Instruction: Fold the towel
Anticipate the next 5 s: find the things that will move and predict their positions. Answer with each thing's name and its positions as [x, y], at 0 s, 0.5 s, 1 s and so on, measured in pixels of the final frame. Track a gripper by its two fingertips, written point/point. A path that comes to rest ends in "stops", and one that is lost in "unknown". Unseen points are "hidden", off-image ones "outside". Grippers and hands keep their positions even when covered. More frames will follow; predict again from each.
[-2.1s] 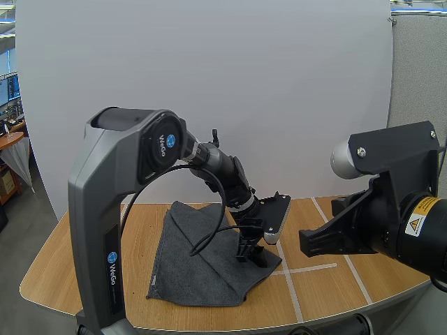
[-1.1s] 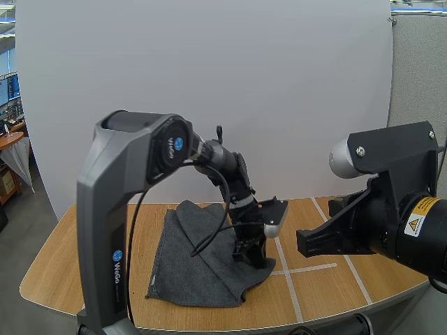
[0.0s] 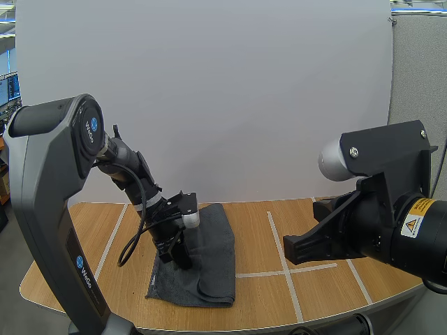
robot's left gripper: [186, 266]/[186, 267] [174, 258]/[177, 273] [166, 225]/[172, 245] [161, 207]/[176, 221] [161, 203]/[178, 209] [174, 208]/[190, 214] [176, 215]/[193, 219] [188, 215]/[204, 221] [190, 218]/[203, 223] [183, 226]/[183, 226] [171, 230]/[171, 230]
robot's right gripper: [314, 210]/[314, 210] [312, 210]/[312, 210] [281, 237]/[281, 237] [251, 255]/[251, 255] [233, 260]/[233, 260] [229, 271]/[229, 271] [216, 284]/[216, 284] [223, 296]/[223, 296] [222, 303]/[222, 303] stops

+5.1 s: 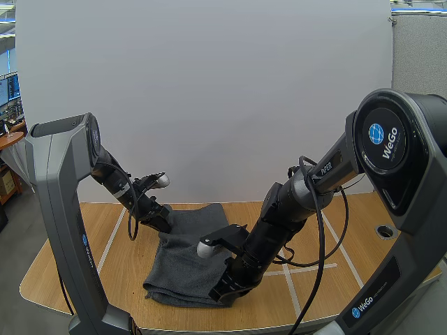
dark gray towel: [192, 259] [192, 259] [192, 259] [198, 258] [200, 258] [201, 258] [204, 258] [206, 259] stops
robot's left gripper: [170, 230]/[170, 230] [169, 230]/[170, 230] [169, 229]/[169, 229] [168, 227]/[168, 227] [168, 221]/[175, 221] [163, 218]/[179, 220] [161, 197]/[177, 199] [162, 207]/[173, 208] [169, 215]/[169, 215] [166, 220]/[166, 220] [167, 211]/[167, 211]
robot's right gripper: [228, 306]/[228, 306] [214, 282]/[214, 282] [215, 299]/[215, 299] [232, 299]/[232, 299] [233, 299]/[233, 299] [233, 299]/[233, 299] [230, 257]/[230, 257] [218, 259]/[218, 259] [227, 293]/[227, 293] [227, 298]/[227, 298] [225, 306]/[225, 306]

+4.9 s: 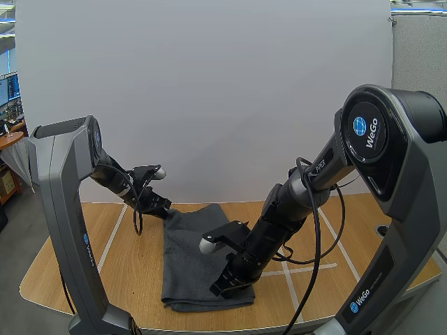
dark gray towel: [205, 261] [205, 266] [205, 266] [205, 266] [205, 266] [205, 266] [205, 266] [204, 266] [217, 261] [222, 264] [225, 270]
robot's left gripper: [167, 214]/[167, 214] [177, 208]/[177, 208] [164, 188]/[164, 188] [169, 231]/[169, 231] [177, 263]/[177, 263] [168, 274]/[168, 274] [167, 279]/[168, 279] [166, 278]/[166, 278] [163, 247]/[163, 247] [160, 231]/[160, 231] [156, 233]/[156, 233]
robot's right gripper: [225, 304]/[225, 304] [224, 311]/[224, 311] [221, 241]/[221, 241] [234, 201]/[234, 201] [231, 208]/[231, 208] [219, 208]/[233, 206] [209, 216]/[223, 214] [223, 218]/[224, 218] [262, 213]/[263, 213] [286, 238]/[286, 238] [293, 276]/[294, 276]

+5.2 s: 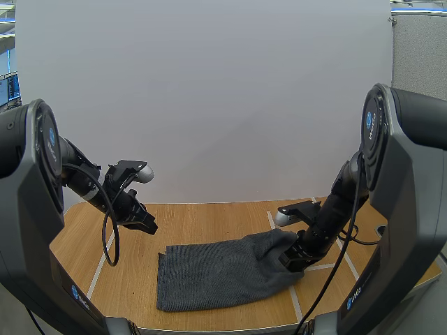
dark gray towel: [226, 272] [228, 271] [235, 271] stops
robot's left gripper: [155, 227]/[155, 227] [151, 225]/[159, 228] [163, 229]/[163, 229] [190, 257]/[190, 257] [179, 271]/[179, 271] [176, 273]/[176, 273] stops
robot's right gripper: [293, 275]/[294, 274] [288, 256]/[311, 242] [284, 227]/[287, 225] [281, 243]/[281, 243] [273, 249]/[273, 249] [289, 239]/[289, 239] [269, 225]/[269, 225] [274, 232]/[274, 232] [279, 210]/[279, 210] [281, 227]/[281, 226] [278, 227]/[290, 223]

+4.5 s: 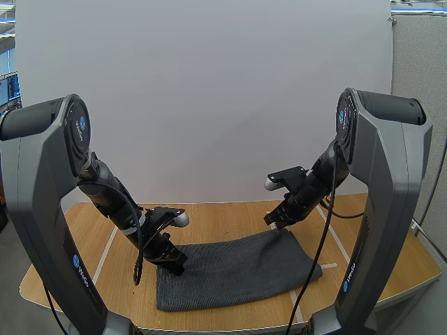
robot's left gripper: [176, 273]/[176, 273] [176, 273]/[176, 273] [176, 273]/[176, 273] [176, 273]/[176, 273] [176, 273]/[176, 273] [176, 272]/[176, 272] [166, 250]/[166, 250] [165, 246]/[165, 246] [164, 249]/[164, 249] [156, 247]/[156, 247] [160, 218]/[160, 218]
robot's right gripper: [281, 227]/[281, 226] [278, 227]/[290, 223] [280, 235]/[287, 232] [293, 230]/[294, 230] [289, 229]/[302, 225] [286, 219]/[290, 218] [286, 217]/[286, 217] [283, 226]/[283, 226] [288, 231]/[288, 231] [298, 221]/[298, 221] [291, 224]/[308, 223]

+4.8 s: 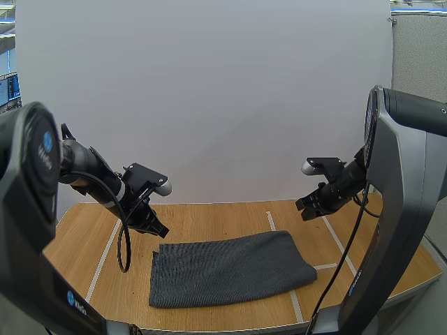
dark gray towel: [230, 270] [230, 270] [230, 270] [230, 270] [230, 270] [230, 270] [230, 270] [230, 270] [233, 268] [239, 260] [221, 263]
robot's left gripper: [158, 227]/[158, 227] [157, 200]/[157, 200] [160, 188]/[160, 188] [155, 147]/[155, 147] [151, 163]/[151, 163] [150, 164]/[150, 164] [145, 168]/[145, 168] [145, 168]/[145, 168] [144, 168]/[144, 168] [142, 172]/[142, 172] [131, 169]/[131, 169]
robot's right gripper: [302, 218]/[307, 218] [289, 232]/[308, 232] [293, 244]/[312, 240] [294, 246]/[312, 242] [292, 244]/[310, 240] [291, 251]/[309, 248] [274, 252]/[289, 253] [278, 257]/[281, 257] [279, 253]/[281, 253] [280, 228]/[281, 228] [230, 233]/[231, 233]

